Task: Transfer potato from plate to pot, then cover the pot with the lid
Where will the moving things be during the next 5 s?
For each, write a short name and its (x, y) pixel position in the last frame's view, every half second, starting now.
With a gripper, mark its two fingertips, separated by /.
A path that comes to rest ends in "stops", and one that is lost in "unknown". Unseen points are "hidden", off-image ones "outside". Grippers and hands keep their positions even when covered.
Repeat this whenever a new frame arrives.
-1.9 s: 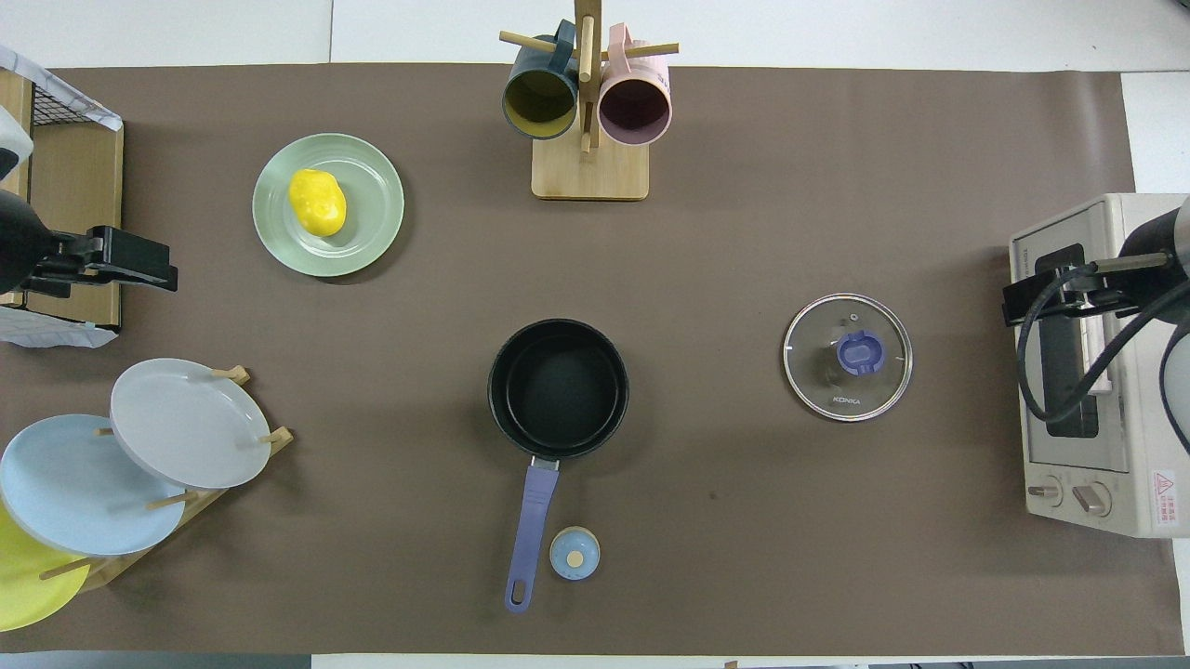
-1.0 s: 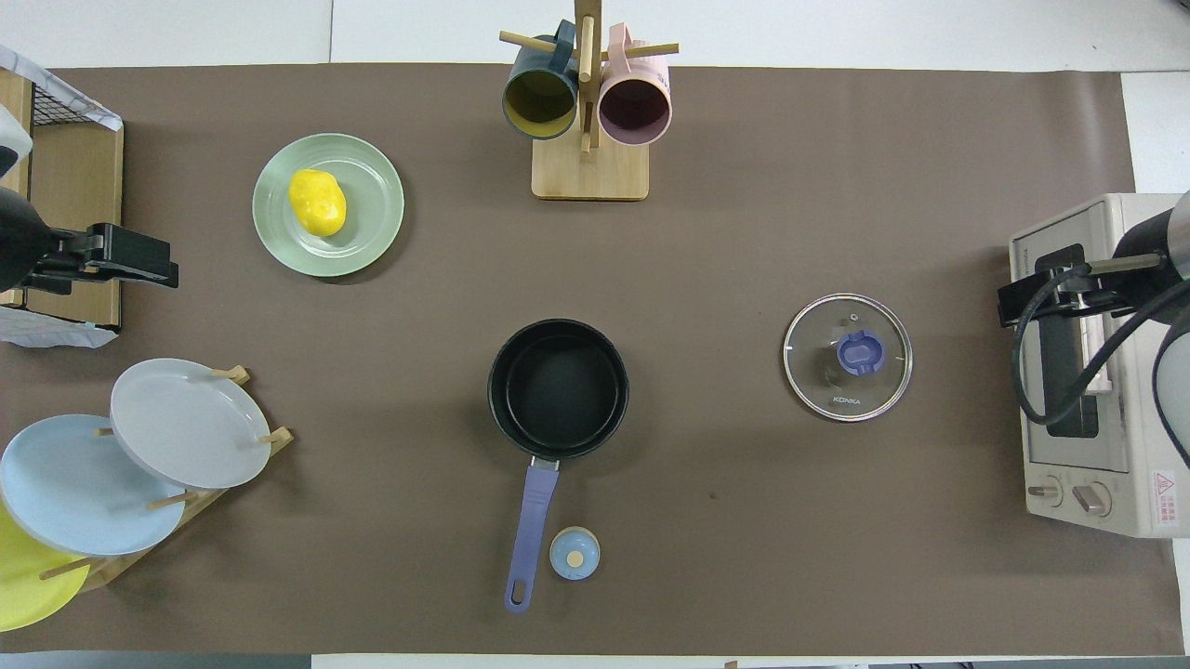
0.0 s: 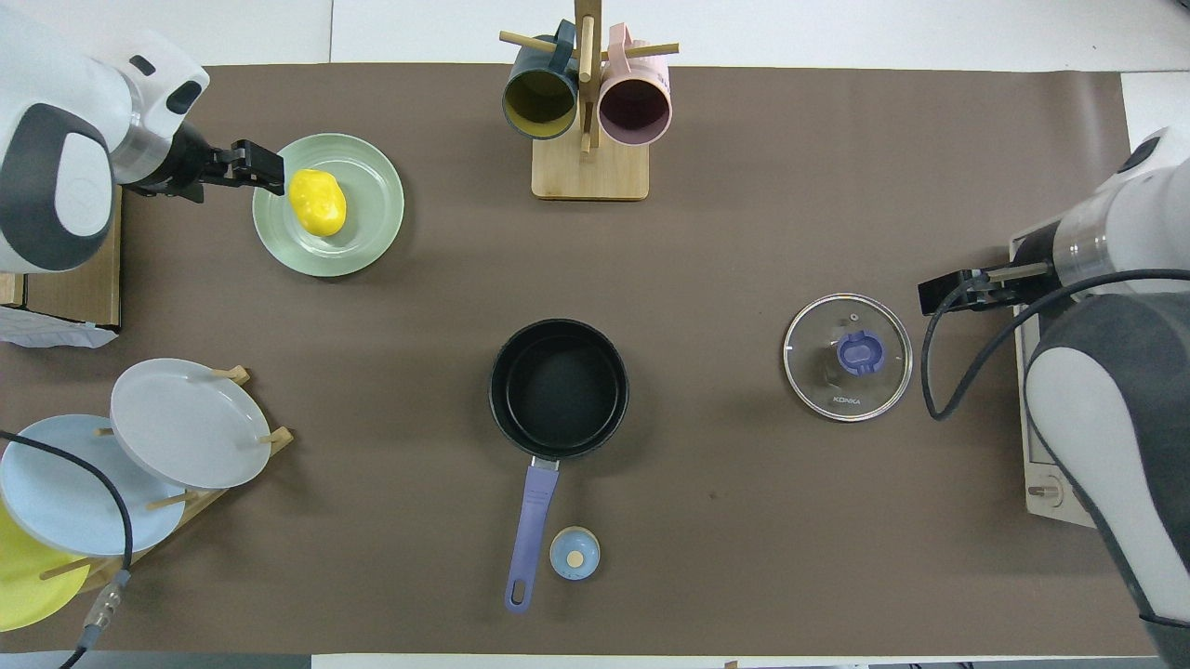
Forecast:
yellow potato: (318, 201) (318, 201) (318, 201) (318, 201) (317, 201) (292, 186) (410, 282) (541, 380) (555, 398) (547, 392) (547, 392)
glass lid with blue knob: (846, 357) (846, 357) (846, 357) (846, 357) (846, 357) (846, 357) (846, 357) (848, 360) (866, 341) (858, 337) (839, 342)
robot's left gripper: (282, 185)/(209, 193) (332, 168)/(267, 178) (341, 183)/(277, 192) (346, 189)/(284, 199) (345, 192)/(292, 201) (320, 175)/(274, 183) (418, 248)/(358, 264) (581, 363)/(530, 374) (578, 381)/(532, 391) (576, 379)/(531, 387) (548, 347)/(475, 359)
robot's right gripper: (1017, 292)/(928, 303) (907, 315)/(835, 329) (888, 328)/(822, 342) (892, 326)/(828, 340) (882, 330)/(833, 340) (880, 330)/(832, 341) (882, 334)/(831, 345) (878, 340)/(834, 350) (897, 323)/(850, 333) (895, 309)/(840, 324) (876, 315)/(820, 330)

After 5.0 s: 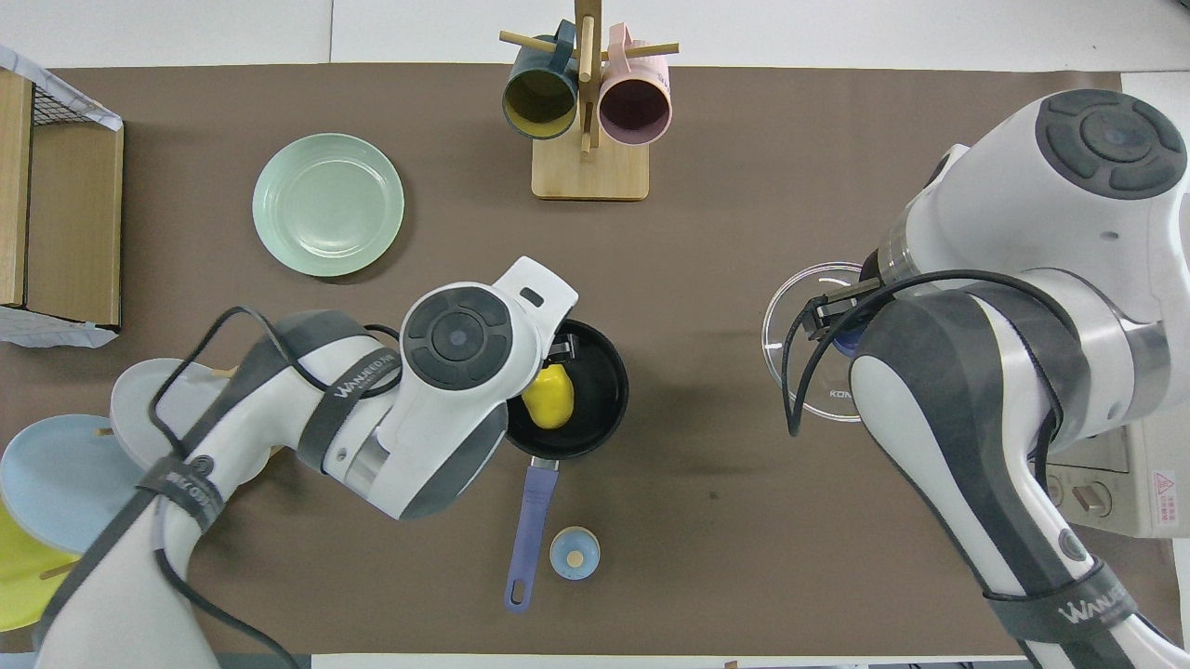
glass lid with blue knob: (840, 342) (754, 356) (601, 385) (552, 401) hidden hidden hidden hidden (558, 387) stops
robot's left gripper: (552, 349)/(479, 361) (351, 295)/(257, 307) (159, 288)/(57, 292) (153, 303)/(49, 307) (149, 309)/(43, 312) (140, 308)/(33, 307) (140, 309)/(32, 306) (138, 309)/(30, 307) (131, 308)/(23, 307) stops
robot's right gripper: (877, 315)/(821, 329) (794, 331)/(737, 341) (622, 371)/(563, 372) (579, 379)/(525, 380) (583, 379)/(531, 381) (586, 383)/(535, 384) (584, 379)/(533, 381) (582, 376)/(532, 378) (582, 374)/(532, 376) (597, 367)/(524, 368) (695, 306)/(608, 302)

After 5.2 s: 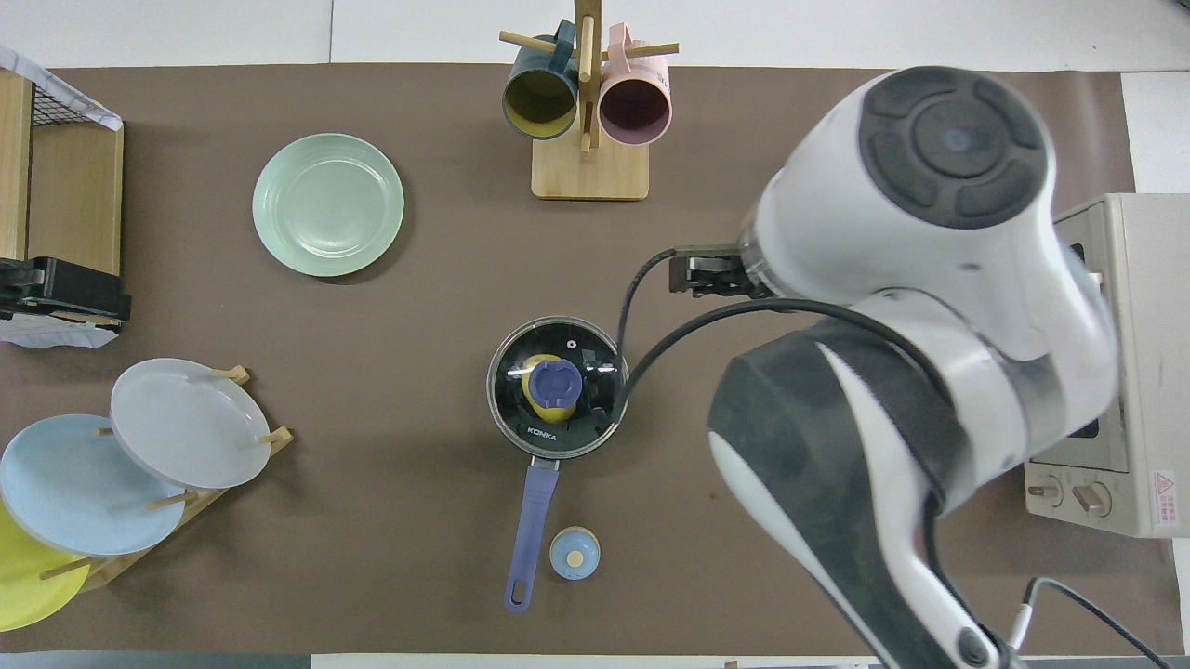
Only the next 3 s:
robot's left gripper: (127, 308)/(20, 308) (128, 308)/(20, 310) (130, 311)/(22, 315) (121, 313)/(12, 318) (114, 329)/(2, 333) (136, 342)/(29, 345) (135, 342)/(28, 346)
robot's right gripper: (800, 287)/(705, 286) (1035, 277)/(929, 283) (1122, 290)/(1015, 300) (1143, 306)/(1036, 312) (1158, 307)/(1050, 314) (1175, 308)/(1066, 312) (1150, 307)/(1044, 313)

